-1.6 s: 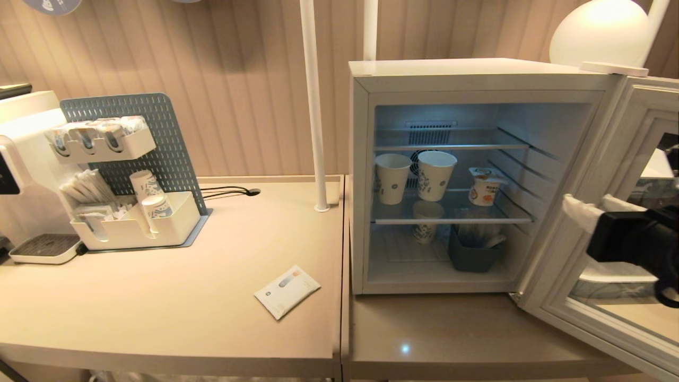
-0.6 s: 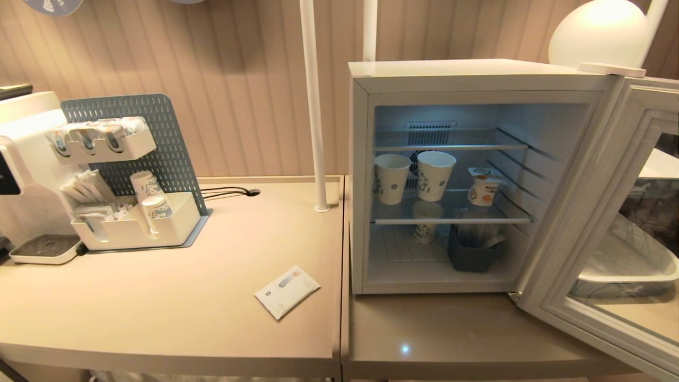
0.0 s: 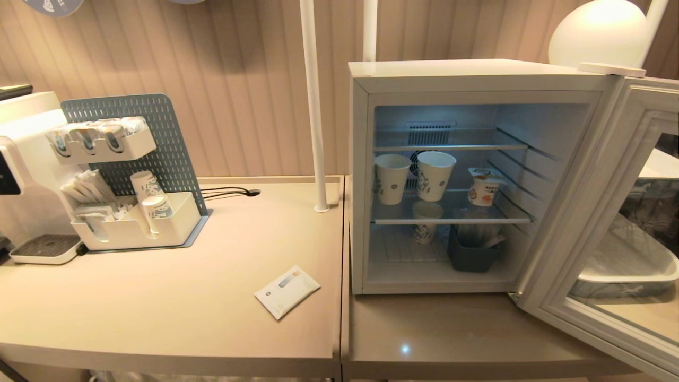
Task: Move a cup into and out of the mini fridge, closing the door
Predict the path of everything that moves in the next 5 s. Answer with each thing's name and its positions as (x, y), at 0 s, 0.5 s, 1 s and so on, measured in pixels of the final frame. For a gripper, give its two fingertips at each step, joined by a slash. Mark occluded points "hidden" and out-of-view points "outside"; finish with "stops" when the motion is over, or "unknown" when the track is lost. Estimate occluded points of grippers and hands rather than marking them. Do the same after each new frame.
white mini fridge door with glass window: (626, 223) (615, 209) (604, 195) (585, 181) (569, 176) (552, 174) (539, 172) stops

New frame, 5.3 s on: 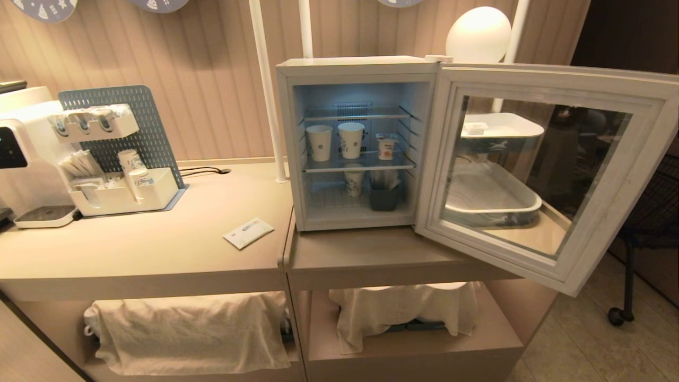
white mini fridge door with glass window: (539, 172) (539, 172) (539, 172) (539, 172) (539, 172) (539, 172) (539, 172) (535, 172) (514, 172) (477, 172) (444, 172)

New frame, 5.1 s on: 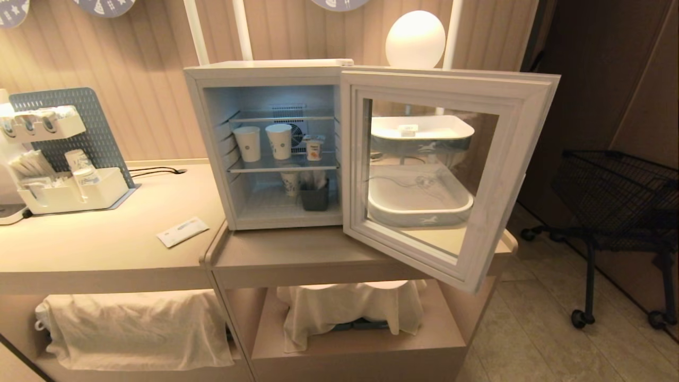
white mini fridge door with glass window: (439, 172) (463, 186) (468, 189) (468, 189) (469, 189) (469, 194) (467, 201) (395, 211) (295, 213) (259, 189) (259, 169)
robot's right gripper: outside outside outside outside (606, 217)/(607, 218) (544, 230)/(544, 230) (511, 237)/(511, 237) (431, 230)/(432, 230) (345, 194)/(347, 194) (254, 184)/(256, 183) (227, 223)/(229, 222)

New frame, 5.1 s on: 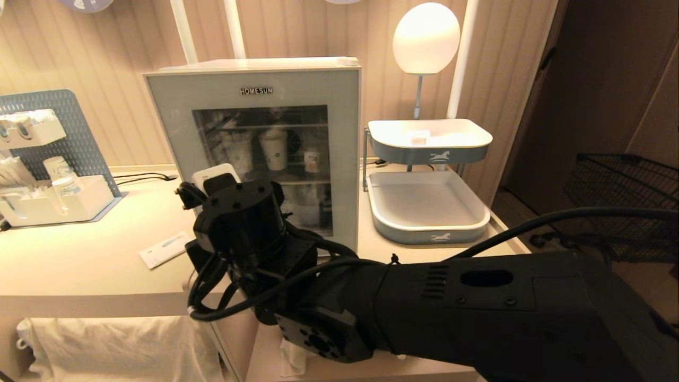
white mini fridge door with glass window: (260, 167) (260, 167) (260, 167) (260, 167) (260, 167) (260, 167) (268, 166) (303, 166) (337, 168) (343, 177) (343, 189)
robot's right gripper: (228, 221)/(229, 220) (287, 179)/(289, 179) (611, 107)/(613, 107) outside stops

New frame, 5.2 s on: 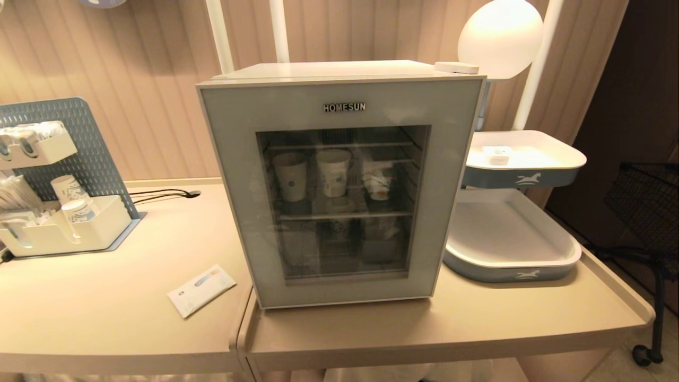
white mini fridge door with glass window: (344, 193) (344, 193) (344, 193) (344, 193) (344, 193) (344, 193) (343, 195) (337, 208) (334, 214) stops
robot's left gripper: outside outside (174, 182)/(176, 181) (212, 208)/(221, 207) (229, 215)/(242, 219) (246, 215)/(258, 231) (240, 219)/(252, 233) (214, 231)/(219, 258) (183, 262)/(184, 284) (166, 253)/(166, 254) (209, 225)/(210, 225)

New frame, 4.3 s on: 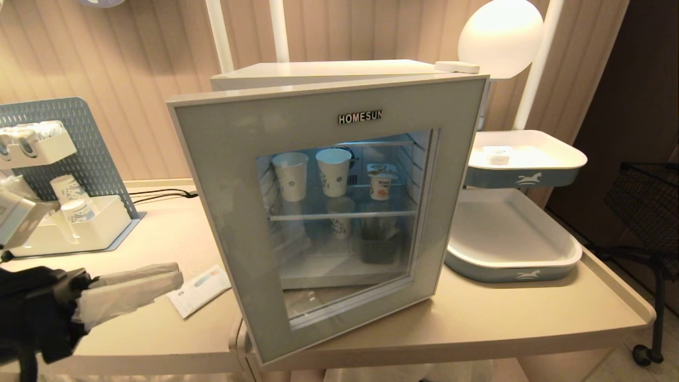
white mini fridge door with glass window: (334, 214) (334, 214) (334, 214) (341, 227) (451, 247) (558, 252) (567, 247) (573, 244) stops
robot's left gripper: (170, 262)/(173, 270) (177, 234)/(178, 233) (245, 236)/(246, 235) (275, 270)/(276, 270) outside (279, 361)/(280, 363) (105, 221)/(106, 220) outside stops

